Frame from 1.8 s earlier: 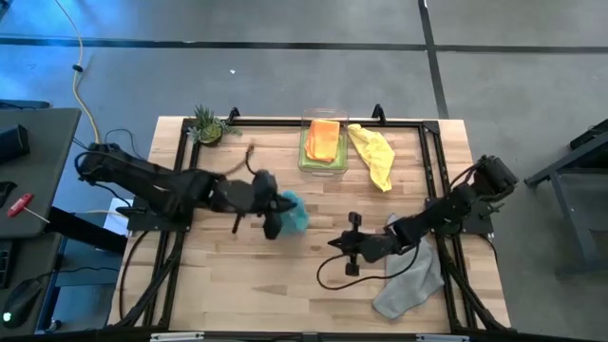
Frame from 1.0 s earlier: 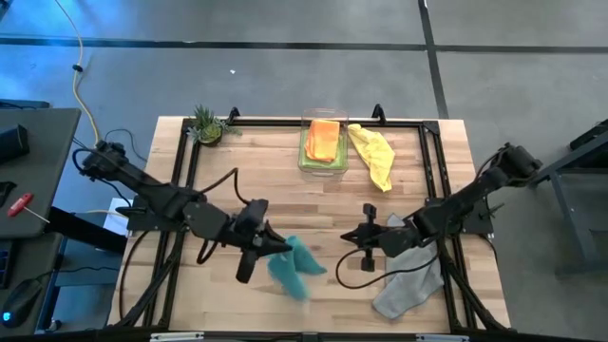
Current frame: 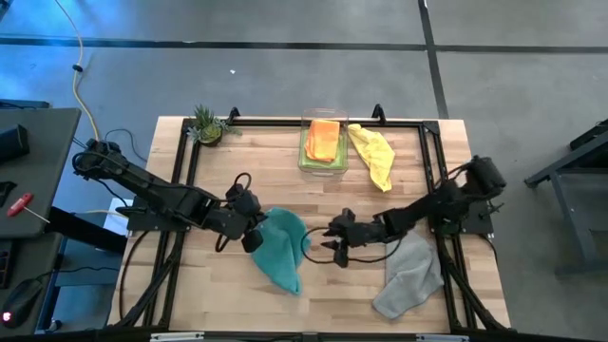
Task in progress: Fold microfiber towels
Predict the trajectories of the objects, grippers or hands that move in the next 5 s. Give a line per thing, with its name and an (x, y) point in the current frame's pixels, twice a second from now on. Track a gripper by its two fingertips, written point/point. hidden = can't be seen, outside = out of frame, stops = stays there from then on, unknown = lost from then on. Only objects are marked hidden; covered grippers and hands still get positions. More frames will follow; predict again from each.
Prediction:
teal microfiber towel: (280, 249) (280, 249) (280, 249) (285, 243) (291, 241) (294, 251) (295, 252) (295, 233) (298, 229) stops
robot's left gripper: (268, 215)/(268, 215) (267, 216)/(267, 216) (267, 216)/(267, 216) (265, 217)/(265, 217) (260, 227)/(260, 227) (253, 244)/(253, 244) (252, 235)/(252, 235) (258, 205)/(258, 205) (259, 196)/(262, 199) (259, 214)/(261, 221) (265, 250)/(265, 251)
robot's right gripper: (321, 245)/(322, 237) (310, 248)/(310, 239) (311, 244)/(311, 243) (320, 236)/(320, 236) (332, 231)/(332, 231) (345, 241)/(345, 241) (347, 234)/(347, 234) (347, 203)/(347, 203) (345, 196)/(348, 192) (342, 206)/(345, 200) (330, 243)/(330, 243)

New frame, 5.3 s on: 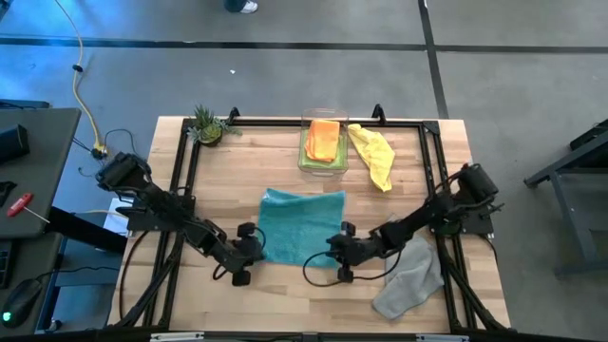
teal microfiber towel: (299, 228) (301, 232) (301, 233) (301, 233) (301, 233) (302, 235) (302, 236) (303, 240) (301, 244) (300, 242) (300, 237)
robot's left gripper: (264, 258)/(264, 259) (265, 275)/(265, 275) (260, 269)/(258, 275) (258, 261)/(256, 267) (261, 267)/(261, 267) (265, 275)/(265, 275) (264, 275)/(264, 275) (262, 273)/(262, 273) (258, 278)/(258, 278) (259, 231)/(259, 231) (262, 219)/(262, 219)
robot's right gripper: (326, 255)/(326, 255) (332, 272)/(332, 272) (333, 276)/(333, 269) (336, 280)/(335, 269) (339, 286)/(337, 273) (343, 276)/(341, 267) (343, 274)/(343, 273) (345, 276)/(345, 275) (342, 279)/(342, 278) (337, 236)/(337, 236) (333, 223)/(333, 223)

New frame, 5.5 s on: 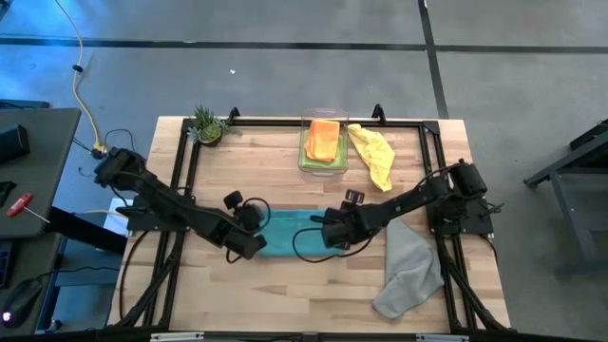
robot's left gripper: (260, 211)/(263, 216) (257, 218)/(257, 219) (251, 221)/(254, 227) (256, 215)/(259, 220) (258, 220)/(259, 223) (258, 223)/(258, 223) (255, 222)/(257, 228) (253, 227)/(255, 233) (255, 228)/(258, 233) (257, 229)/(259, 232) (262, 225)/(262, 225)

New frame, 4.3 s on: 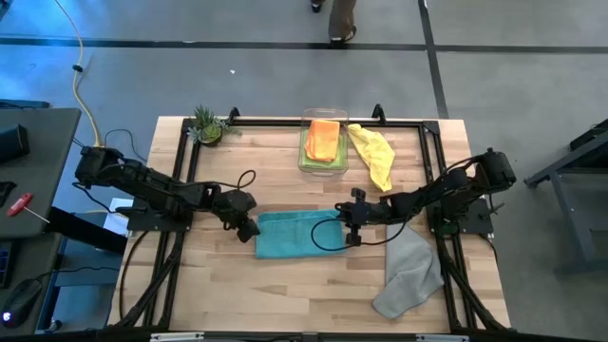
robot's left gripper: (256, 229)/(259, 233) (261, 227)/(261, 228) (259, 218)/(259, 218) (258, 215)/(258, 215) (256, 210)/(256, 210) (255, 211)/(256, 212) (261, 213)/(262, 219) (263, 226)/(263, 226) (269, 245)/(269, 245) (290, 258)/(290, 258) (271, 223)/(271, 223)
robot's right gripper: (336, 219)/(336, 218) (336, 219)/(336, 218) (336, 216)/(336, 216) (337, 213)/(337, 213) (339, 208)/(339, 208) (339, 210)/(340, 207) (332, 219)/(333, 214) (334, 216)/(335, 215) (343, 197)/(344, 197) (332, 227)/(332, 227) (330, 227)/(330, 227)

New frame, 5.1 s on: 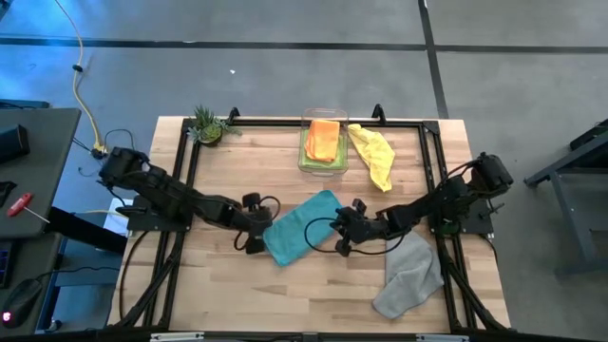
teal microfiber towel: (303, 227) (306, 235) (306, 235) (310, 233) (313, 237) stops
robot's left gripper: (269, 225)/(269, 225) (274, 249)/(274, 249) (286, 252)/(286, 252) (272, 246)/(272, 246) (283, 261)/(283, 261) (286, 272)/(286, 272) (275, 258)/(275, 258) (268, 249)/(268, 249) (268, 247)/(268, 247) (269, 246)/(269, 246) (270, 241)/(270, 241)
robot's right gripper: (330, 226)/(330, 226) (330, 225)/(330, 225) (338, 217)/(338, 217) (343, 213)/(344, 213) (341, 215)/(341, 215) (333, 217)/(333, 216) (313, 208)/(314, 208) (307, 208)/(307, 208) (305, 208)/(305, 208) (306, 207)/(306, 207) (297, 209)/(297, 209)

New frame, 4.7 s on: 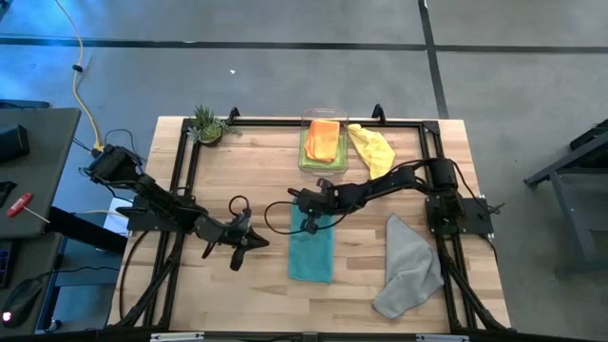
robot's left gripper: (269, 245)/(269, 245) (270, 239)/(270, 239) (272, 239)/(272, 239) (273, 242)/(273, 242) (273, 243)/(273, 243) (273, 243)/(273, 243) (273, 242)/(273, 242) (273, 241)/(272, 243) (273, 241)/(272, 243) (275, 248)/(275, 250) (287, 273)/(283, 283)
robot's right gripper: (305, 207)/(305, 206) (293, 217)/(293, 217) (312, 252)/(312, 252) (335, 289)/(333, 280) (333, 282)/(329, 273) (329, 279)/(325, 271) (328, 277)/(326, 273) (332, 279)/(325, 269) (332, 278)/(329, 274) (327, 271)/(326, 271) (324, 270)/(324, 270)

